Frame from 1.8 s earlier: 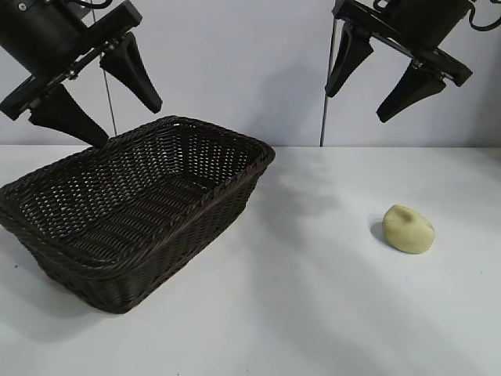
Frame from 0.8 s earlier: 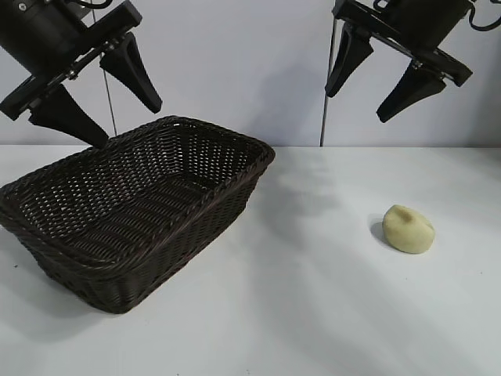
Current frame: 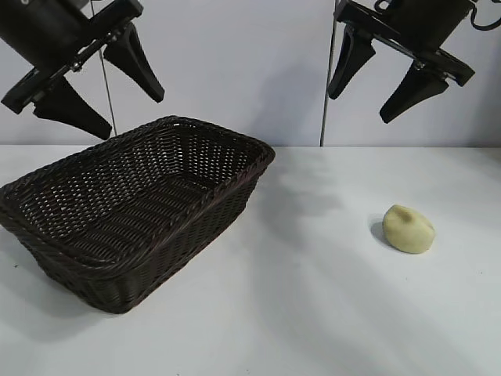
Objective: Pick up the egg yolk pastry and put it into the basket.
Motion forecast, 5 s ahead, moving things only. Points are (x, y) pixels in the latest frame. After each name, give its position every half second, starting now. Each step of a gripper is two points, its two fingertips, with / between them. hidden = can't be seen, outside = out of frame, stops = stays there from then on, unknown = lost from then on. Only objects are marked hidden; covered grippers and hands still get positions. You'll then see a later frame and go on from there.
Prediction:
dark wicker basket: (135, 210) (135, 210) (135, 210) (135, 210) (135, 210) (135, 210) (135, 210) (137, 210) (146, 208) (168, 199) (191, 190)
left gripper: (107, 138)/(160, 100) (28, 112)/(98, 76) (12, 161)/(69, 129) (0, 206)/(46, 175) (0, 222)/(46, 187) (0, 232)/(49, 192) (1, 251)/(55, 205) (12, 275)/(57, 235) (35, 252)/(48, 237) (55, 222)/(69, 210) (75, 191)/(91, 184)

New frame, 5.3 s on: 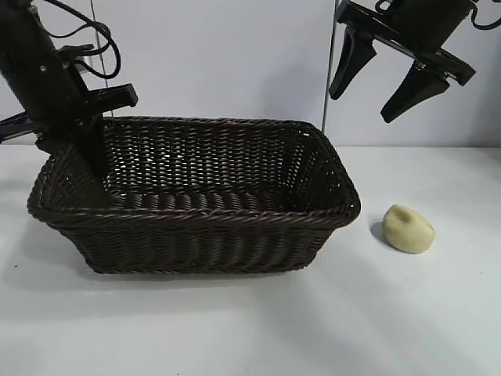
dark wicker basket: (194, 195) (204, 205) (204, 220) stops
left gripper: (88, 183)/(105, 177) (105, 195)/(121, 189) (111, 206)/(128, 200) (86, 174)/(120, 163) (60, 141)/(112, 127) (66, 131)/(123, 105) (92, 134)/(147, 95) (108, 139)/(162, 101) stops
right gripper: (333, 99)/(386, 122) (333, 99)/(386, 122) (333, 99)/(386, 122) (333, 99)/(386, 122) (333, 99)/(386, 122) (332, 98)/(385, 122) (332, 97)/(384, 121) (334, 101)/(388, 123) (372, 125)/(429, 135) (403, 143)/(462, 143) (388, 193)/(445, 195)

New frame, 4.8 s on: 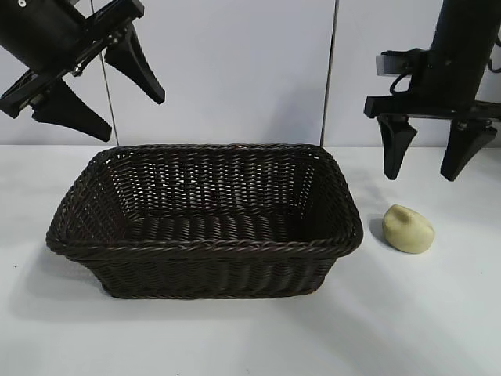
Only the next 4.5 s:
pale yellow egg yolk pastry: (408, 230) (408, 230) (409, 230) (415, 174) (385, 135) (328, 110) (275, 148) (248, 199) (244, 225) (243, 230)
right gripper: (391, 179)/(448, 180) (384, 225)/(440, 225) (402, 233)/(430, 221) (408, 178)/(437, 163) (378, 139)/(409, 122) (321, 113)/(354, 96) (270, 150)/(302, 133) (240, 185)/(271, 179) (262, 170)/(299, 178) (304, 136)/(353, 150)

